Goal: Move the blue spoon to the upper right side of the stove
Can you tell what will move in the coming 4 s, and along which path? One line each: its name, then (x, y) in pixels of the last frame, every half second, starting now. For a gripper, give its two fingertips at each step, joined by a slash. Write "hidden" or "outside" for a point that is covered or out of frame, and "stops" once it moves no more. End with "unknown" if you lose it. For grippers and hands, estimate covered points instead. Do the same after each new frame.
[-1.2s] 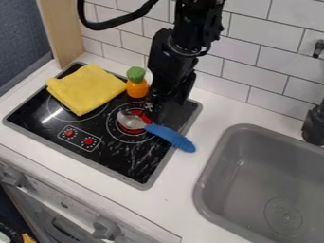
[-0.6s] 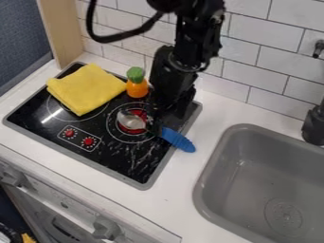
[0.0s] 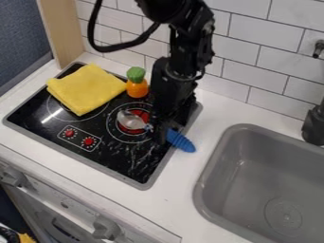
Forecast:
blue-handled spoon: (157, 132) (158, 129) (161, 114) (164, 100) (167, 85) (170, 95) (174, 105) (174, 113) (172, 118)
black robot gripper: (160, 145)/(173, 124) (163, 143)/(174, 125) (163, 126)/(176, 113) (163, 110)/(178, 101) (163, 93)/(180, 89) (164, 103)/(182, 102) (165, 112)/(184, 114) (161, 117)/(184, 123) (153, 120)/(182, 130)

